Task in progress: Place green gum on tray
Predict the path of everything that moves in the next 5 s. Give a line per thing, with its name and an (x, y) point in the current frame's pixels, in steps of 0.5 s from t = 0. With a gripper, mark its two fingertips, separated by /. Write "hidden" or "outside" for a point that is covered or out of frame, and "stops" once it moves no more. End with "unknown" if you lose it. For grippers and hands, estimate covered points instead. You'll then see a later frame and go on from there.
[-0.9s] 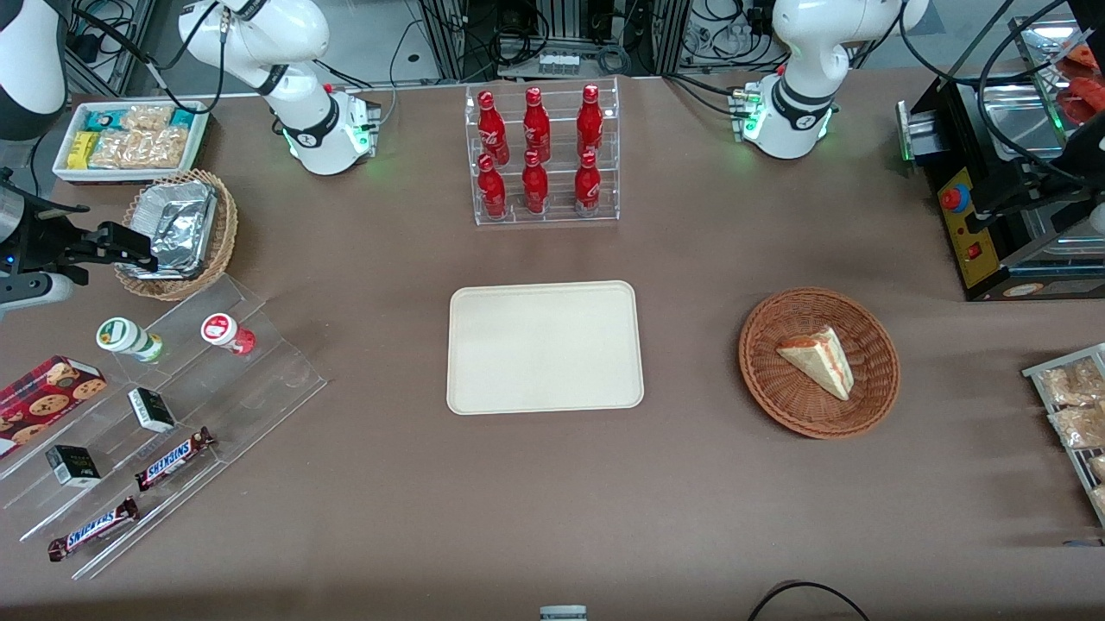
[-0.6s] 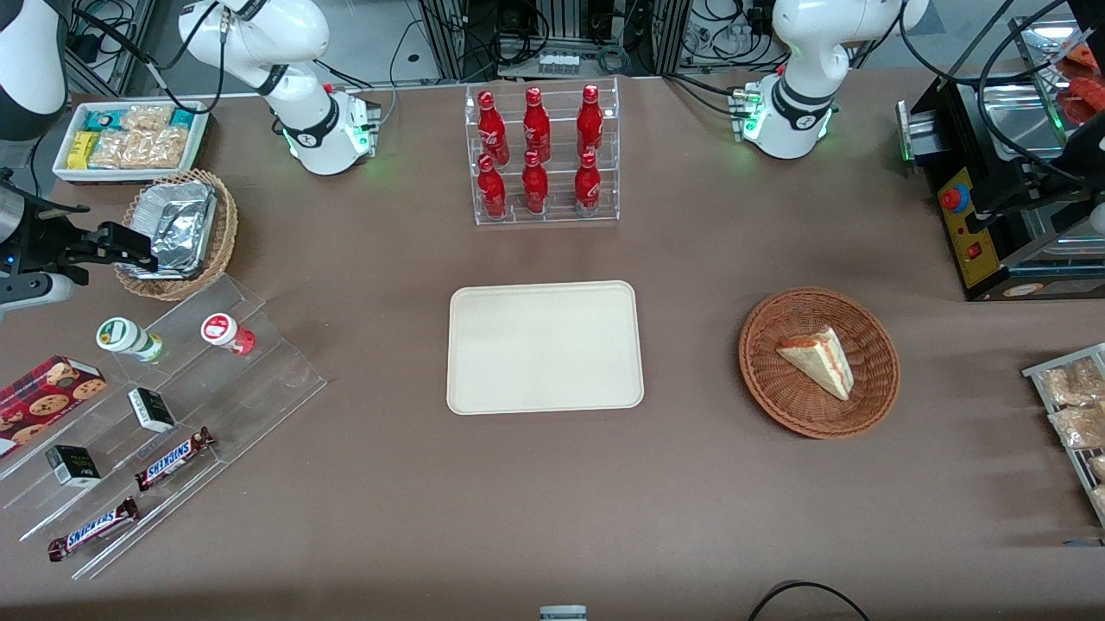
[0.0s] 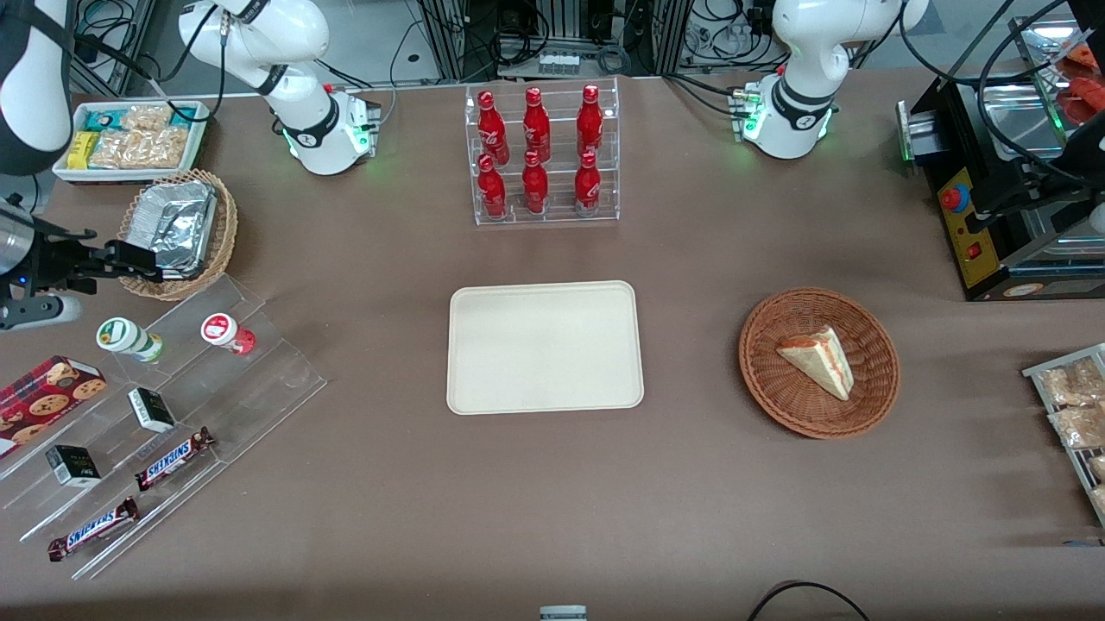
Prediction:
green-and-white gum bottle: (128, 340) (128, 340) (128, 340) (128, 340) (128, 340) (128, 340) (127, 340) (118, 343) (189, 343) (290, 335) (376, 328)
gripper: (98, 288)/(159, 278) (74, 313)/(132, 292) (59, 336)/(111, 303) (73, 344)/(121, 308) (84, 350)/(131, 315) (96, 354)/(140, 320) (109, 351)/(136, 330) (96, 354)/(126, 330) (164, 351)/(196, 330) (267, 338)/(300, 325) (383, 328)/(416, 323)

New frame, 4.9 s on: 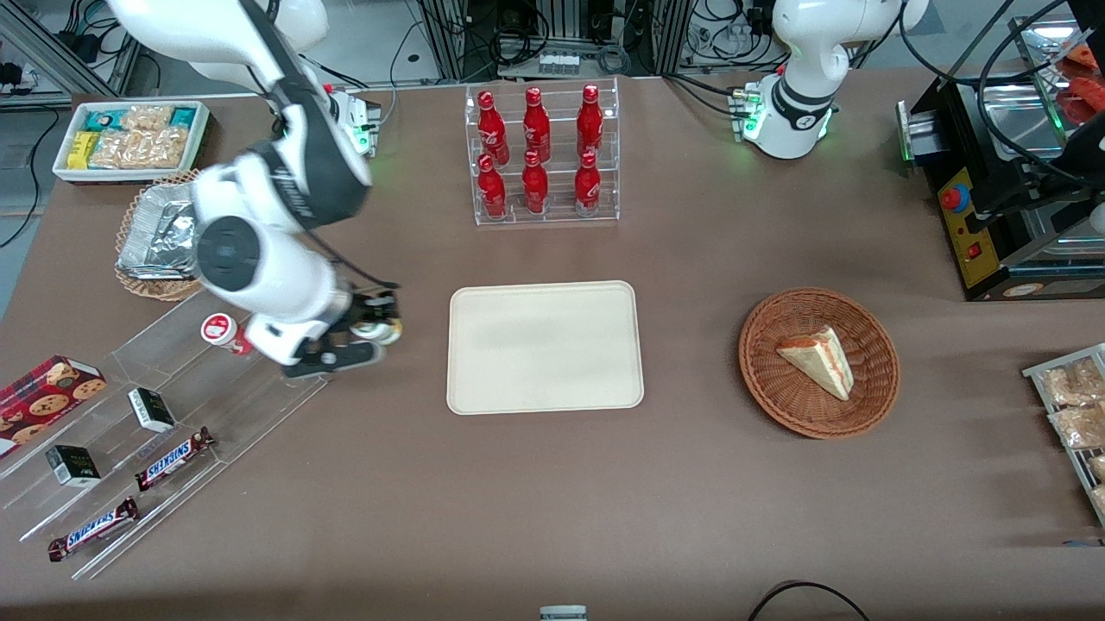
green-and-white gum bottle: (376, 328) hidden hidden hidden hidden hidden hidden hidden (535, 357) stops
gripper: (356, 327)/(389, 320) (461, 337)/(493, 336) (511, 345)/(541, 346) (519, 351)/(548, 352) (521, 355)/(549, 356) (515, 355)/(560, 357) (516, 353)/(563, 355) (490, 334)/(540, 332) (427, 341)/(480, 334) (316, 362)/(371, 355) (194, 345)/(251, 334)

